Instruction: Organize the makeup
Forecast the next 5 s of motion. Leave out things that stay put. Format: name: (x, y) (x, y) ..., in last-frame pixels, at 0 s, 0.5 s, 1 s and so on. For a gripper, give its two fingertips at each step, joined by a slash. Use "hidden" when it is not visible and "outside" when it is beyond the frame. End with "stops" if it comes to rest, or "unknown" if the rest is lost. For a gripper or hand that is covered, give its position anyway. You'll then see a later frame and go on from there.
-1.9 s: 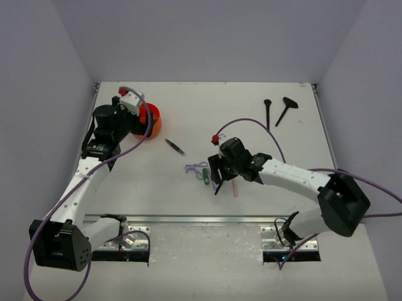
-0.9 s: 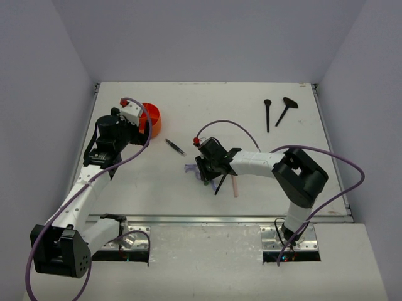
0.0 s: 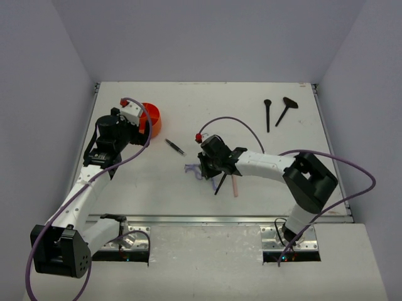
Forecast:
green tube: (205, 169) (158, 122) (142, 113) (150, 117) (153, 123) stops
robot's left gripper: (130, 121)/(150, 130) (105, 123)/(128, 126) (98, 123)/(121, 124) (100, 123)/(124, 125) (101, 123)/(124, 125) (103, 123)/(126, 125) (107, 124)/(130, 127) (109, 124)/(131, 128) (111, 126)/(132, 130) stops
robot's right gripper: (203, 174)/(205, 173) (158, 120)/(160, 119) (138, 111)/(140, 110) (150, 120)/(152, 119) (149, 121)/(155, 117) (150, 124)/(159, 116) (197, 130)/(215, 119) (266, 114)/(284, 118) (278, 112)/(290, 117) (285, 113)/(289, 114) (292, 123)/(292, 123)

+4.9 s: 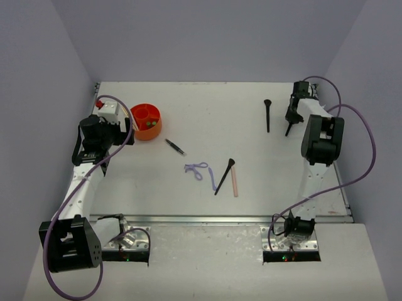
black fan brush: (293, 119) (242, 70) (145, 73) (134, 91) (134, 101) (133, 108) stops
large black powder brush: (268, 115) hidden (268, 115) (268, 115) (268, 115) (268, 115) (268, 115) (268, 115) (266, 115) (246, 94) (182, 104)
robot's left gripper: (111, 127)/(132, 131) (108, 127)/(130, 131) (89, 130)/(113, 130) (88, 130)/(111, 130) (90, 130)/(113, 130) (91, 129)/(115, 130) (93, 129)/(116, 130) (94, 129)/(117, 130) (94, 129)/(117, 130) (100, 122)/(122, 128) (119, 118)/(138, 134)
robot's right gripper: (292, 121)/(292, 121) (248, 71)/(248, 71) (137, 71)/(137, 71) (135, 99)/(135, 99) (135, 115)/(140, 109) (140, 93)/(154, 77) (247, 90)/(267, 89) (256, 114)/(272, 114) (267, 117)/(267, 117) (258, 107)/(258, 107) (175, 121)/(175, 121)

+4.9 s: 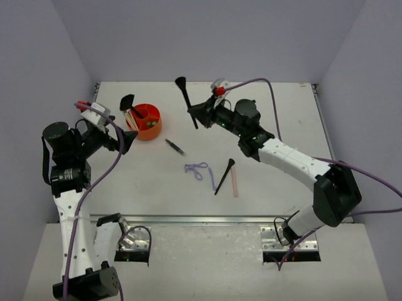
large black powder brush: (187, 101) (164, 117) (142, 133) (129, 138) (121, 122) (125, 99) (133, 100) (135, 105) (134, 109) stops
robot's left gripper: (116, 117)/(136, 131) (116, 119)/(136, 131) (117, 122)/(133, 129) (131, 129)/(131, 129) (121, 117)/(122, 118) (120, 88)/(120, 88) (133, 87)/(134, 88) (132, 92)/(143, 98) (122, 83)/(140, 91) (114, 97)/(135, 108) (112, 108)/(134, 118)
robot's right gripper: (190, 108)/(190, 108) (143, 143)/(143, 143) (136, 144)/(136, 144) (134, 146)/(134, 146) (156, 152)/(169, 136) (206, 146)/(224, 138) (210, 153)/(228, 146) (213, 155)/(232, 148) (228, 159)/(241, 158) (235, 181)/(247, 179) (236, 183)/(242, 182)

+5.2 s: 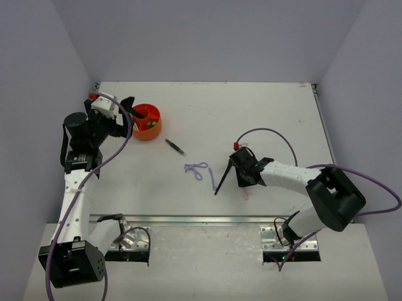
pink makeup stick: (242, 184) (207, 129) (151, 75) (148, 103) (150, 110) stops
black makeup pencil with clear cap: (175, 147) (175, 147) (175, 147) (175, 147) (175, 147) (175, 147) (175, 147) (175, 146) (190, 134) (152, 82) (152, 101)
robot's left gripper: (112, 109)/(134, 119) (110, 112)/(133, 121) (102, 140)/(125, 145) (104, 143)/(126, 148) (104, 143)/(126, 148) (102, 141)/(125, 146) (103, 142)/(126, 147) stops
robot's right gripper: (242, 183)/(242, 183) (221, 142)/(221, 142) (149, 73)/(149, 73) (147, 102)/(147, 102) (146, 104)/(151, 100) (161, 115)/(175, 105) (174, 150)/(186, 138) (177, 147)/(177, 147) (194, 135)/(194, 135) (151, 85)/(151, 85) (150, 105)/(151, 105)

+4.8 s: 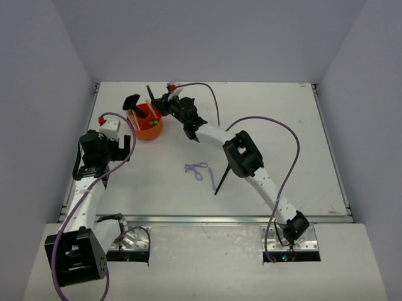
green tube: (155, 124) (152, 126) (150, 128) stops
black makeup pencil with clear cap: (152, 98) (152, 104) (153, 110) stops
slim black blush brush: (225, 176) (225, 176) (225, 176) (225, 176) (225, 176) (225, 176) (230, 176) (234, 169) (208, 156) (166, 145) (161, 137)
robot's left gripper: (105, 143)/(127, 148) (105, 143)/(127, 148) (105, 143)/(127, 148) (103, 137)/(126, 142) (104, 134)/(127, 140) (104, 134)/(127, 140) (104, 134)/(127, 140) (105, 134)/(128, 140) (116, 123)/(137, 135) (131, 123)/(148, 140) (137, 126)/(152, 143)
robot's right gripper: (151, 100)/(152, 100) (149, 110)/(150, 110) (145, 108)/(149, 104) (167, 119)/(181, 109) (224, 166)/(240, 169) (224, 171)/(237, 175) (229, 169)/(232, 170) (238, 166)/(238, 166) (211, 140)/(211, 140) (161, 140)/(161, 140) (153, 140)/(153, 140)

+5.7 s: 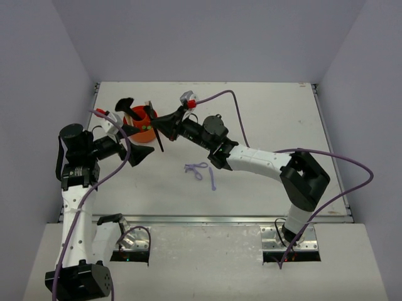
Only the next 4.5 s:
slim black blush brush: (155, 128) (150, 130) (146, 132) (143, 132) (134, 110) (131, 99) (133, 98) (136, 104) hidden hidden
robot's left gripper: (141, 130)/(153, 148) (140, 127)/(153, 142) (142, 124)/(152, 135) (148, 131)/(148, 132) (140, 117)/(141, 117) (134, 95)/(135, 95) (137, 96)/(138, 96) (136, 98)/(148, 104) (133, 89)/(148, 97) (160, 114)/(172, 122)
robot's right gripper: (151, 121)/(151, 121) (148, 122)/(148, 122) (142, 125)/(142, 125) (141, 125)/(141, 125) (152, 129)/(164, 119) (184, 135)/(199, 126) (193, 140)/(209, 132) (196, 142)/(212, 134) (201, 148)/(217, 140) (210, 154)/(226, 147)

